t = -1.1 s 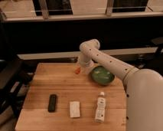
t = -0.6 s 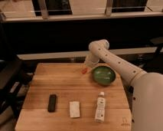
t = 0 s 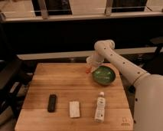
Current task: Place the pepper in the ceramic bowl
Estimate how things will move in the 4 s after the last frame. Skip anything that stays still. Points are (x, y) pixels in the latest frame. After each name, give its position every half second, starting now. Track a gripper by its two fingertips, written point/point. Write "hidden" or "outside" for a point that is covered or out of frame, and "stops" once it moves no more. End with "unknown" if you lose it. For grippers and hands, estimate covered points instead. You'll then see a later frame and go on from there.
small red pepper: (89, 70) (92, 70) (94, 70) (96, 70) (98, 70) (99, 70) (100, 70) (101, 70) (102, 70)
robot's right gripper: (91, 71)/(90, 70) (94, 71)/(93, 70) (97, 71)/(96, 70) (99, 71)/(98, 70) (101, 71)/(100, 69) (102, 71)/(101, 69) (104, 72)/(101, 68) (104, 73)/(101, 67) (106, 74)/(101, 66)

